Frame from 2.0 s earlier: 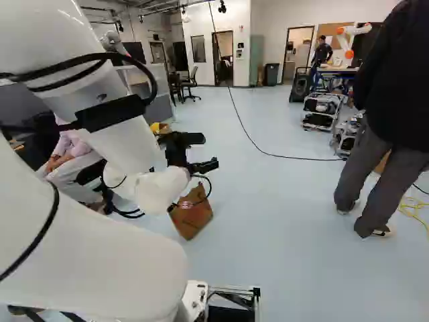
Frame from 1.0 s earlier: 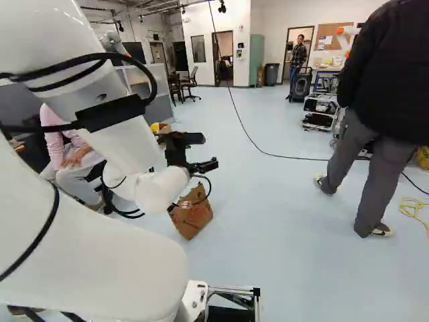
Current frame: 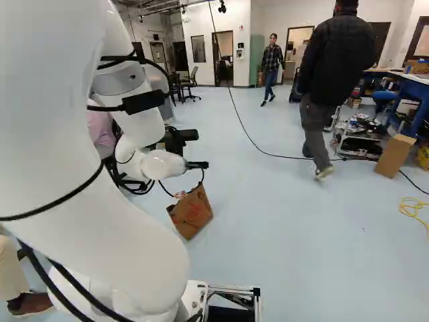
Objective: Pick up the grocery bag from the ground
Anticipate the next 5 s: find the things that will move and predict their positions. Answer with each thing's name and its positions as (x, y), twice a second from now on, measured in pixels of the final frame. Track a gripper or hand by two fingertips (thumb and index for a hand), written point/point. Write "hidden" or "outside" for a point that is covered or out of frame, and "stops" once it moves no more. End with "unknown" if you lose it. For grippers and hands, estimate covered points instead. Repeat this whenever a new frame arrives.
robot's right gripper: (178, 167)/(205, 166) (181, 166)/(204, 177) (175, 173)/(195, 184) (169, 175)/(189, 183) (170, 171)/(189, 178) (173, 168)/(190, 175) (177, 172)/(194, 178) (182, 180)/(197, 185) (186, 187)/(200, 193) (187, 194)/(201, 199) (187, 198)/(201, 204)

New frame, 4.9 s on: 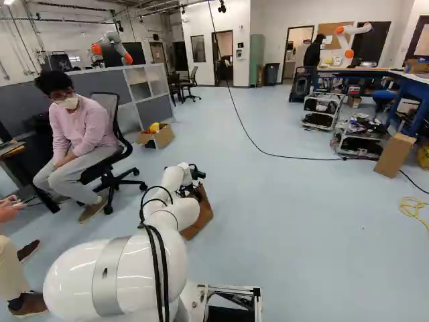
brown paper grocery bag: (191, 212) (191, 212) (191, 212) (192, 208) (190, 193) (188, 183) (188, 172) (189, 159) (188, 151) stops
operator's right hand: (16, 197)/(25, 205) (21, 196)/(25, 205) (8, 200)/(25, 205) (8, 200)/(24, 205) (8, 200)/(24, 205) (8, 200)/(24, 205) (8, 201)/(24, 205) (8, 201)/(24, 205) (13, 201)/(26, 204) stops
robot's right gripper: (186, 197)/(201, 203) (188, 199)/(200, 204) (194, 202)/(194, 203) (193, 197)/(194, 197) (191, 184)/(191, 184) (188, 174)/(189, 174) (189, 163)/(190, 163) (190, 148)/(190, 148) (188, 138)/(188, 138) stops

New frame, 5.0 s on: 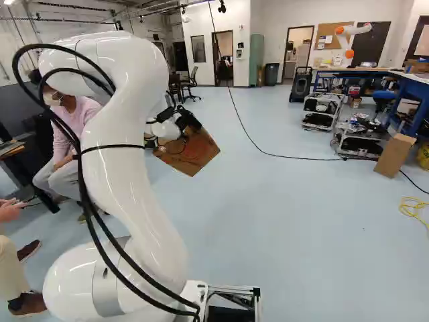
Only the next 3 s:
brown paper grocery bag: (188, 150) (192, 149) (197, 148) (202, 150) (205, 153) (206, 159) (208, 163)
operator's right hand: (15, 200)/(27, 204) (11, 197)/(21, 201) (3, 191)/(12, 196) (3, 193)/(9, 195) outside outside outside
robot's right gripper: (188, 138)/(188, 139) (191, 137)/(191, 138) (195, 137)/(196, 138) (199, 140)/(200, 140) (201, 146)/(202, 146) (201, 153)/(202, 153) (201, 157)/(202, 157)

